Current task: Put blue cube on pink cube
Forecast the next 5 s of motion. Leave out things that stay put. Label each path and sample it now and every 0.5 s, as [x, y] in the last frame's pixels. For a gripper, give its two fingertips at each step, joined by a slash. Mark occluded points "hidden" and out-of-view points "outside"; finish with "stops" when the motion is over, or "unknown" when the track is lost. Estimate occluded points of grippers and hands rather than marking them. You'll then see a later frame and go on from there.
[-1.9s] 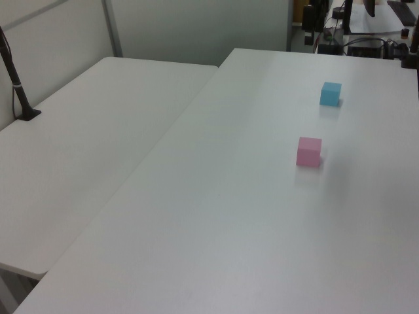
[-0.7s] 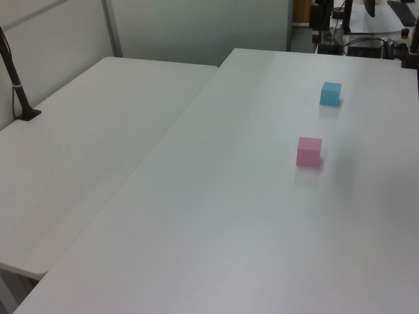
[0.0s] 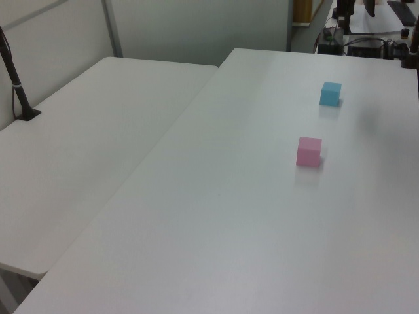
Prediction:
blue cube: [331, 94] [331, 94] [331, 94] [331, 94] [331, 94] [330, 94] [329, 92] [330, 61] [333, 27] [313, 34] [300, 42]
gripper: [350, 15]/[342, 27] [351, 18]/[345, 30] [345, 49]/[339, 62] [341, 74]/[335, 87] [337, 85]/[331, 97] [333, 91]/[328, 102] [331, 91]/[327, 98] [332, 60]/[328, 66] [338, 24]/[334, 30] [320, 30]/[314, 36] [302, 45]/[297, 52]

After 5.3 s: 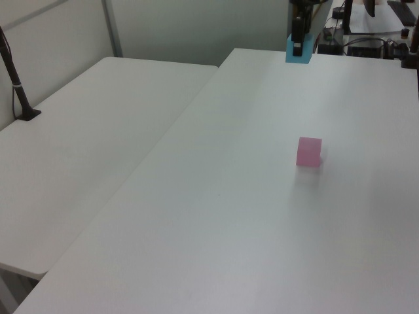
blue cube: [299, 49] [311, 52] [331, 66] [322, 93] [314, 119] [311, 125] [311, 130] stops
gripper: [302, 49]/[297, 56] [311, 52]/[307, 59] [334, 63]/[334, 71] [322, 96]/[321, 105] [315, 117]/[311, 128] [312, 122]/[309, 134] [313, 128]/[310, 139] [313, 129]/[310, 141] [314, 124]/[310, 142] stops

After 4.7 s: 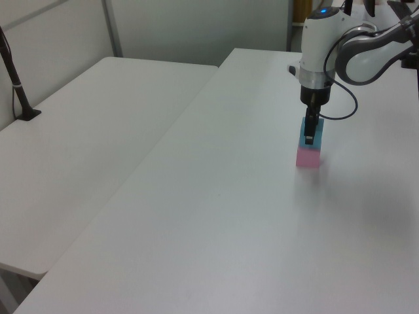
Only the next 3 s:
gripper: [313, 126]/[309, 144] [318, 119]/[314, 136] [321, 93]/[317, 109] [325, 43]/[320, 58] [332, 25]/[324, 38] [330, 33]/[322, 46] [331, 34]/[322, 46]

